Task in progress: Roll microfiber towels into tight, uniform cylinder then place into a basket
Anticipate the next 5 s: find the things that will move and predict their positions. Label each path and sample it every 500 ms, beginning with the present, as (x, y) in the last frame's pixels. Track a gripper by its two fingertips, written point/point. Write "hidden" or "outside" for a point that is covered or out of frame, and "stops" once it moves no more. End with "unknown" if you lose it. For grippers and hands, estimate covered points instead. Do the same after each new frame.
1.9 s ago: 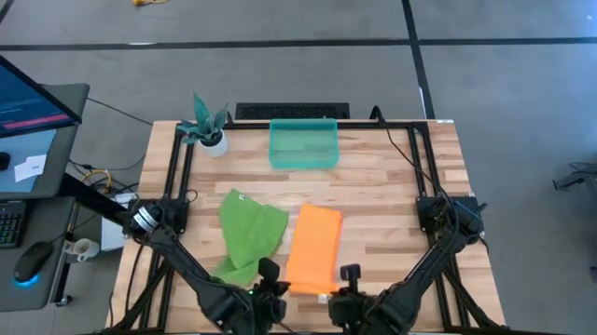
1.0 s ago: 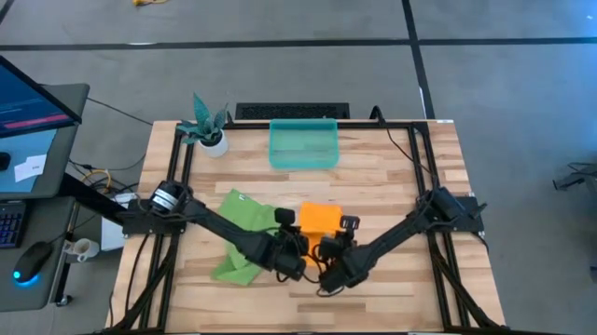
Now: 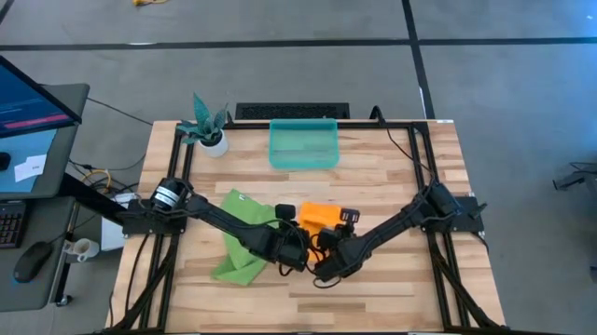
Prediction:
robot's left gripper: (299, 223)/(299, 226) (281, 222)/(281, 226) (273, 230)/(274, 235) (273, 231)/(274, 236) (274, 231)/(275, 236) (289, 224)/(290, 229) (326, 229)/(326, 235) (320, 224)/(320, 229) (312, 210)/(313, 214) (301, 199)/(303, 203) (306, 198)/(308, 202)
robot's right gripper: (338, 225)/(338, 224) (338, 220)/(338, 220) (334, 213)/(334, 213) (333, 213)/(335, 209) (337, 206)/(342, 196) (352, 197)/(357, 191) (354, 206)/(358, 200) stops

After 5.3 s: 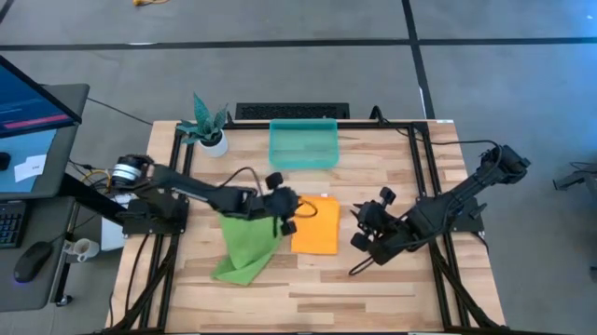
robot's left gripper: (299, 199)/(301, 204) (283, 242)/(283, 248) (280, 252)/(280, 259) (281, 250)/(280, 262) (291, 251)/(289, 262) (297, 250)/(295, 260) (303, 245)/(301, 255) (298, 241)/(297, 251) (297, 242)/(296, 252) stops
robot's right gripper: (349, 212)/(352, 206) (337, 239)/(338, 231) (336, 260)/(336, 252) (328, 256)/(329, 248) (328, 259)/(328, 250) (326, 263)/(326, 248) (326, 261)/(326, 247) (329, 259)/(329, 245) stops

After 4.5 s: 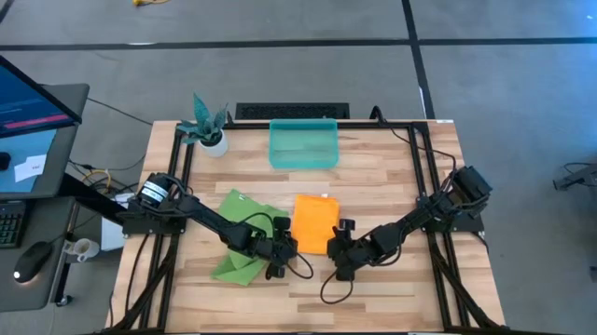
orange microfiber towel: (315, 224) (314, 226) (313, 228) (312, 229) (312, 229) (314, 229) (316, 239) (318, 246) stops
robot's left gripper: (296, 242)/(295, 251) (296, 246)/(295, 250) (297, 252)/(297, 252) (297, 253)/(297, 254) (297, 253)/(297, 253) (297, 252)/(297, 253) (295, 259)/(295, 260) (294, 270)/(294, 271) (295, 265)/(296, 266) (296, 263)/(296, 263) (296, 258)/(296, 262)
robot's right gripper: (328, 255)/(329, 241) (328, 255)/(329, 242) (330, 256)/(330, 242) (326, 258)/(326, 246) (326, 257)/(325, 245) (325, 256)/(325, 246) (327, 268)/(326, 266) (331, 283)/(330, 281) (331, 275)/(331, 274) stops

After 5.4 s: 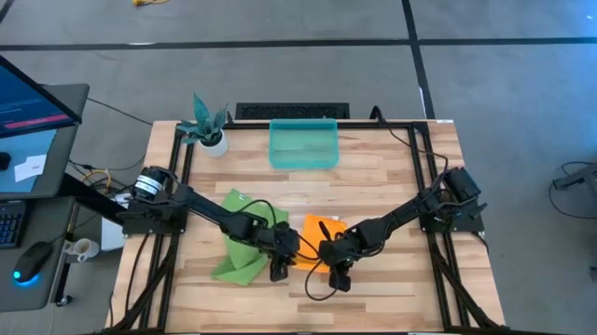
robot's left gripper: (296, 257)/(296, 264) (299, 282)/(296, 288) (300, 268)/(298, 274) (302, 254)/(301, 260) (303, 252)/(302, 258) (299, 276)/(296, 283) (303, 264)/(301, 270) (304, 253)/(303, 259) stops

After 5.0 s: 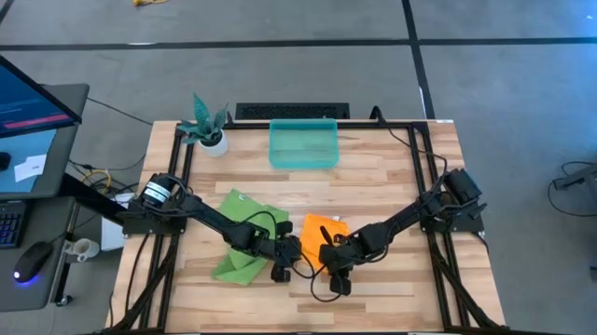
robot's left gripper: (301, 251)/(301, 257) (301, 251)/(301, 257) (300, 251)/(301, 257) (300, 251)/(301, 256) (300, 251)/(301, 256) (300, 250)/(301, 256) (300, 250)/(301, 256) (301, 250)/(302, 257) (301, 248)/(302, 258) (297, 235)/(301, 245) (298, 246)/(299, 257)
robot's right gripper: (329, 274)/(329, 269) (329, 275)/(329, 269) (331, 278)/(331, 267) (349, 267)/(350, 254) (330, 278)/(331, 266) (325, 265)/(326, 264) (333, 259)/(333, 259) (335, 257)/(335, 257) (336, 256)/(336, 255) (337, 256)/(337, 255) (341, 255)/(341, 255)

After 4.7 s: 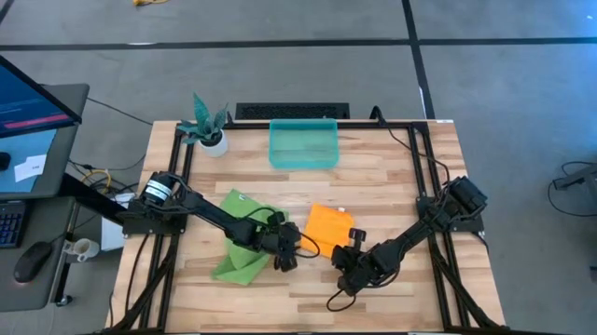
robot's left gripper: (297, 237)/(300, 247) (304, 261)/(302, 273) (306, 252)/(304, 263) (310, 253)/(307, 263) (312, 244)/(310, 253) (310, 238)/(308, 248) (308, 234)/(307, 244) (310, 249)/(308, 259) (310, 246)/(308, 256) (309, 242)/(307, 252) (309, 240)/(308, 250)

